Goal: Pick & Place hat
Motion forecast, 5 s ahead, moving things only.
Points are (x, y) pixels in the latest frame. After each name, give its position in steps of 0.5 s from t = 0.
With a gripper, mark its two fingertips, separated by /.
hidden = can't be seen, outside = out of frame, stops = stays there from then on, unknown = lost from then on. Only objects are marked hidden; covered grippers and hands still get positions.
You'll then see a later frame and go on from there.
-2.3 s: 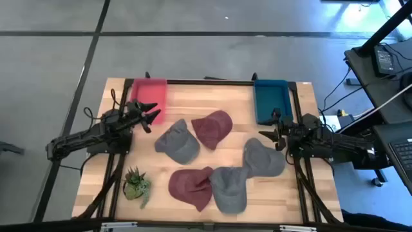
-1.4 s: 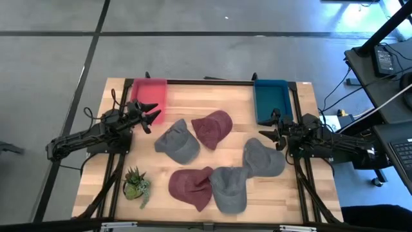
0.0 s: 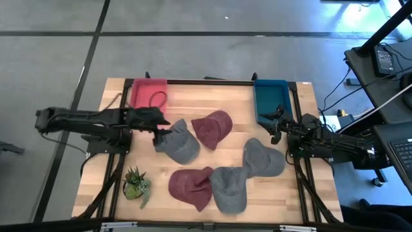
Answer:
gray cap: (179, 142) (178, 144) (178, 145) (174, 139) (166, 116) (148, 93) (144, 91) (147, 92) stops
robot's left gripper: (171, 125)/(173, 132) (179, 131)/(182, 137) (176, 142)/(179, 147) (178, 140)/(178, 140) (170, 108)/(170, 108) (154, 89)/(154, 89) (151, 92)/(151, 92) (157, 91)/(156, 91) (159, 92)/(159, 94) (157, 89)/(155, 93) (154, 93)/(157, 96)

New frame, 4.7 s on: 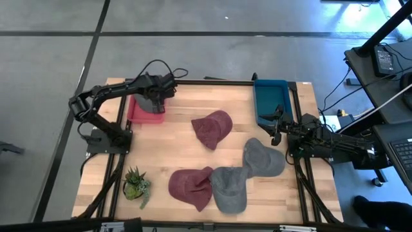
gray cap: (150, 94) (150, 93) (150, 92) (149, 92) (150, 91) (152, 90) (159, 88) (159, 89) (156, 90) stops
robot's left gripper: (159, 96)/(159, 100) (157, 88)/(161, 91) (153, 85)/(158, 86) (154, 85)/(158, 86) (160, 89)/(162, 90) (162, 87)/(162, 87) (161, 83)/(162, 83) (160, 87)/(161, 87) (159, 87)/(160, 88) (155, 84)/(163, 87) (175, 95)/(181, 100)

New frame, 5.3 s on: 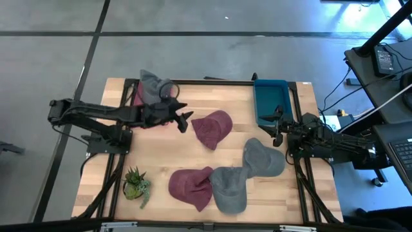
gray cap: (263, 159) (263, 159) (263, 159) (263, 159) (263, 159) (262, 155) (246, 142) (232, 131) (227, 127) (225, 128) (211, 121)
robot's left gripper: (188, 105)/(193, 112) (192, 109)/(197, 117) (195, 110)/(200, 117) (195, 110)/(200, 118) (195, 111)/(200, 118) (195, 110)/(200, 117) (203, 109)/(207, 116) (220, 115)/(222, 124) (222, 116)/(224, 123) (223, 119)/(223, 119) (214, 113)/(214, 113)
robot's right gripper: (258, 126)/(259, 118) (256, 135)/(257, 130) (258, 154)/(260, 149) (258, 154)/(261, 144) (257, 152)/(262, 142) (258, 146)/(258, 145) (246, 126)/(246, 126) (235, 119)/(235, 118) (233, 116)/(233, 115) (231, 119)/(231, 118) (243, 118)/(246, 112)

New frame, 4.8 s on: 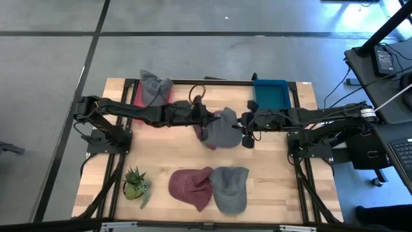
gray cap: (223, 129) (196, 111) (173, 100) (154, 98) (153, 99) (153, 97) stops
maroon cap: (212, 128) (205, 127) stops
robot's left gripper: (220, 117)/(220, 117) (202, 103)/(202, 103) (174, 92)/(174, 92) (161, 92)/(161, 92) (159, 87)/(159, 87) (155, 83)/(155, 84) (156, 78)/(155, 79) (152, 72)/(152, 78) (152, 80)/(151, 87) (150, 74)/(149, 81) (154, 87)/(156, 93)
robot's right gripper: (233, 126)/(234, 121) (250, 120)/(253, 114) (251, 124)/(254, 119) (248, 124)/(251, 119) stops

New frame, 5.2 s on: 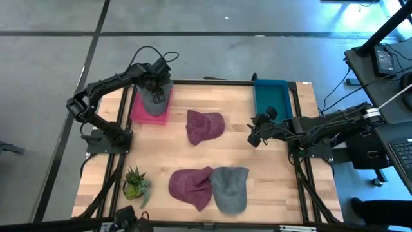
maroon cap: (204, 126) (204, 126) (204, 126) (204, 126) (204, 126) (204, 126) (203, 126) (200, 126) (204, 119) (210, 110) (219, 99)
robot's left gripper: (156, 86)/(158, 91) (155, 82)/(158, 88) (173, 85)/(175, 91) (190, 108)/(191, 116) (191, 117)/(191, 125) (199, 123)/(199, 131) (199, 123)/(200, 130) (199, 124)/(199, 131) (199, 124)/(199, 131) (199, 124)/(199, 131) (205, 124)/(206, 130)
robot's right gripper: (247, 124)/(251, 119) (247, 124)/(251, 119) (247, 124)/(250, 119) (234, 130)/(236, 123) (226, 128)/(228, 123) (224, 126)/(227, 123) (221, 130)/(224, 126) (216, 130)/(219, 127) (213, 129)/(215, 126) (212, 126)/(213, 125) (229, 116)/(230, 116)

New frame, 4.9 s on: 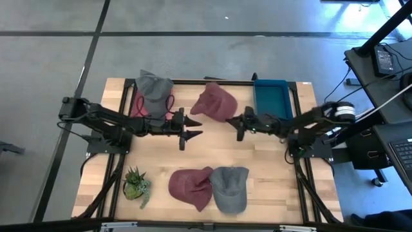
maroon cap: (215, 103) (225, 95) (226, 96) (227, 97) (226, 102) (224, 106) (225, 111) (226, 119) (229, 130) (235, 140) (236, 144)
robot's left gripper: (202, 125)/(203, 132) (214, 120)/(215, 126) (224, 116)/(224, 123) (225, 119)/(225, 127) (224, 119)/(223, 126) (223, 120)/(223, 125) (224, 126)/(224, 126) (222, 136)/(222, 136) (219, 142)/(219, 142) (222, 147)/(222, 147) (224, 149)/(223, 149)
robot's right gripper: (226, 119)/(226, 118) (236, 114)/(236, 114) (235, 117)/(236, 117) (238, 120)/(238, 119) (237, 125)/(237, 124) (235, 126)/(235, 125) (231, 135)/(231, 130) (239, 136)/(240, 125) (250, 129)/(252, 117) (240, 134)/(240, 123) (238, 141)/(236, 130)

